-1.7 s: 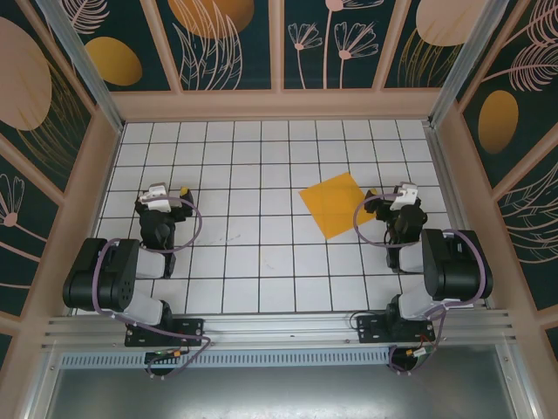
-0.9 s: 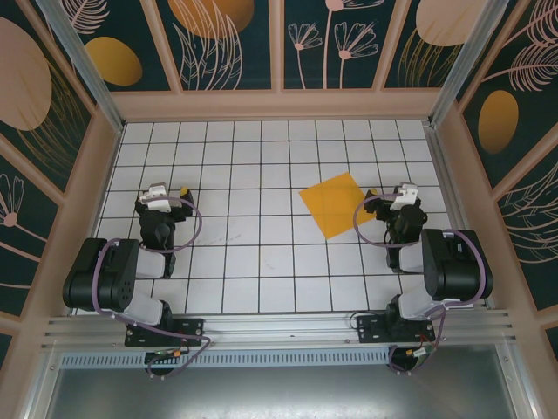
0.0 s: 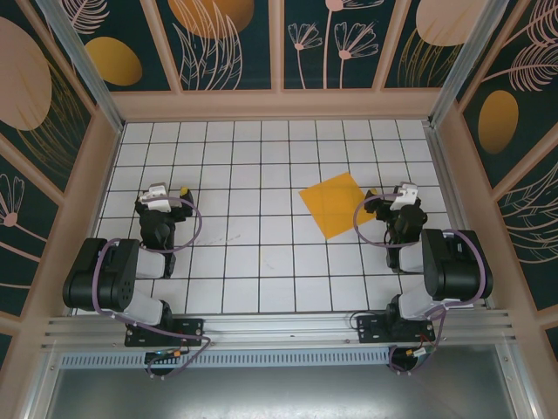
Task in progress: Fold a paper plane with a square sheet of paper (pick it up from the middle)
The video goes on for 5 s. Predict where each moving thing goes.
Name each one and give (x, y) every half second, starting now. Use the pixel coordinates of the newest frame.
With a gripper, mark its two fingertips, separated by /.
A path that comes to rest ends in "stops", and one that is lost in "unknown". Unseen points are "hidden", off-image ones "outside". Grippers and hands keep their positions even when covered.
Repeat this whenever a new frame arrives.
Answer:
orange square paper: (338, 204) (338, 204) (338, 204) (338, 204) (322, 210) (316, 212) (314, 214) (312, 218) (310, 220) (306, 222) (304, 223)
robot's left gripper: (151, 193)/(182, 189) (150, 193)/(181, 188) (132, 178)/(161, 165) (158, 203)/(177, 186) (167, 208)/(184, 194) (181, 215)/(196, 201) (195, 223)/(208, 212) (196, 229)/(209, 217) (198, 224)/(212, 213) (208, 228)/(223, 218) (210, 231)/(226, 221)
robot's right gripper: (375, 189)/(404, 193) (377, 179)/(406, 184) (358, 162)/(379, 170) (333, 188)/(349, 196) (321, 197)/(334, 211) (320, 189)/(336, 198) (320, 201)/(334, 208) (316, 207)/(329, 215) (301, 196)/(321, 198) (287, 223)/(306, 219) (281, 215)/(304, 212)

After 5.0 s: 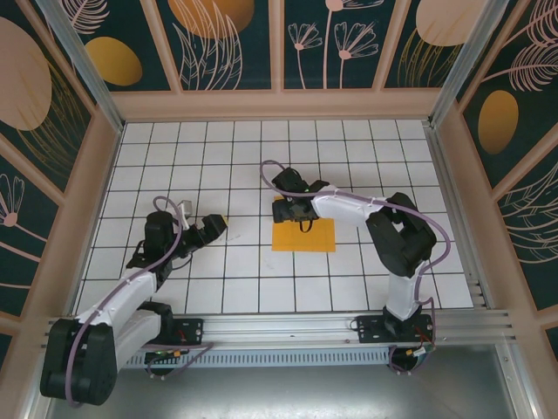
orange square paper: (304, 223) (304, 223) (304, 223) (304, 223) (304, 223) (303, 223) (302, 221) (295, 214) (287, 207) (291, 211) (286, 216)
robot's left gripper: (210, 232)/(226, 221) (217, 225)/(234, 216) (237, 221)/(255, 215) (236, 222)/(255, 215) (235, 223)/(255, 216) (234, 224)/(254, 217) (233, 225)/(254, 217) (231, 223)/(252, 216) (232, 220)/(253, 212) (245, 214)/(263, 204) (249, 215)/(266, 206)
robot's right gripper: (281, 214)/(305, 212) (288, 213)/(316, 216) (290, 214)/(318, 217) (291, 217)/(319, 220) (290, 217)/(317, 219) (290, 217)/(315, 218) (296, 215)/(308, 216) (287, 198)/(294, 200) (289, 200)/(296, 205) (293, 203)/(304, 210) (287, 206)/(295, 212)

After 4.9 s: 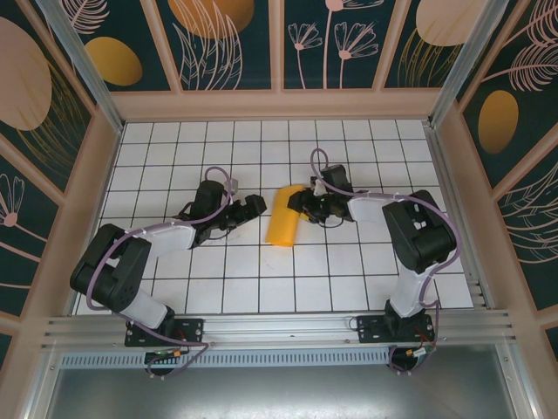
robot's left gripper: (249, 215)/(266, 206) (250, 216)/(267, 206) (251, 215)/(267, 207) (251, 216)/(268, 207) (252, 214)/(268, 206) (252, 214)/(268, 206) (256, 212)/(266, 206) (274, 205)/(274, 204) (278, 211)/(279, 211) stops
robot's right gripper: (288, 206)/(296, 213) (292, 208)/(306, 217) (296, 209)/(312, 216) (299, 212)/(313, 217) stops

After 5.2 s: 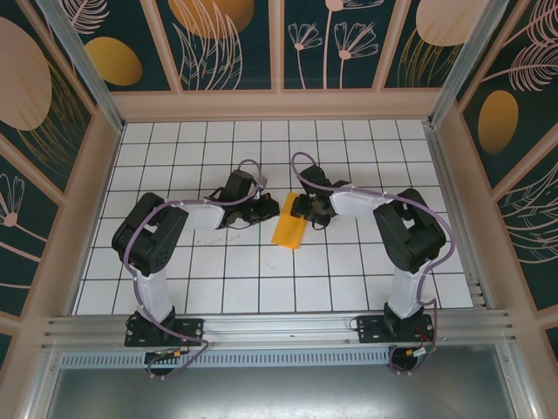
robot's right gripper: (298, 213)/(314, 218) (298, 213)/(314, 218) (299, 214)/(314, 218) (299, 214)/(314, 218) (298, 214)/(314, 218) (295, 208)/(314, 214) (305, 210)/(306, 210) (300, 213)/(300, 213) (298, 215)/(298, 215) (301, 225)/(302, 225) (302, 225)/(303, 225)

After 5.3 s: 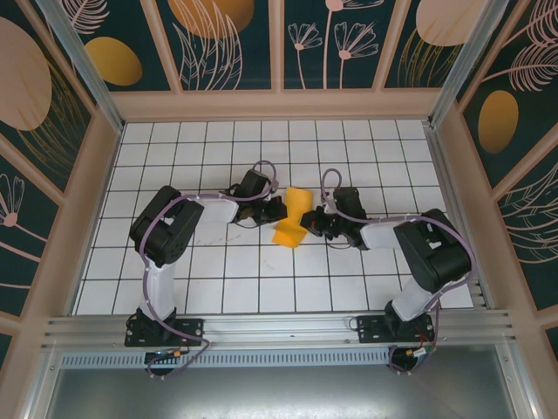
robot's right gripper: (299, 222)/(299, 222) (300, 233)/(300, 233) (297, 236)/(297, 236) (296, 236)/(296, 236) (294, 244)/(294, 244) (294, 243)/(295, 244) (299, 231)/(299, 231) (305, 216)/(305, 217) (305, 218)/(305, 218) (306, 210)/(307, 210) (307, 202)/(307, 202)

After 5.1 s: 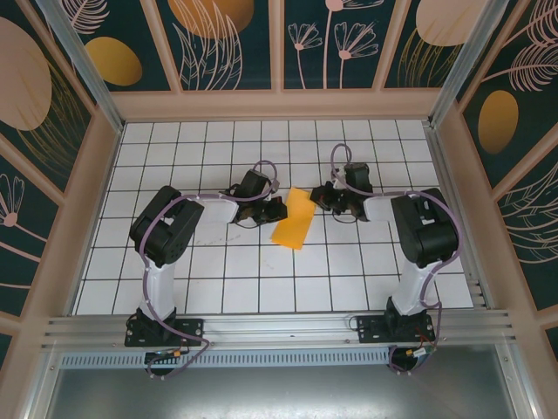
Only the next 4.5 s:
robot's right gripper: (309, 197)/(309, 197) (311, 202)/(312, 202) (315, 194)/(315, 194) (316, 195)/(316, 195) (316, 195)/(316, 195) (316, 195)/(316, 195) (300, 219)/(300, 219) (296, 242)/(296, 242) (304, 224)/(304, 225) (316, 191)/(316, 191)

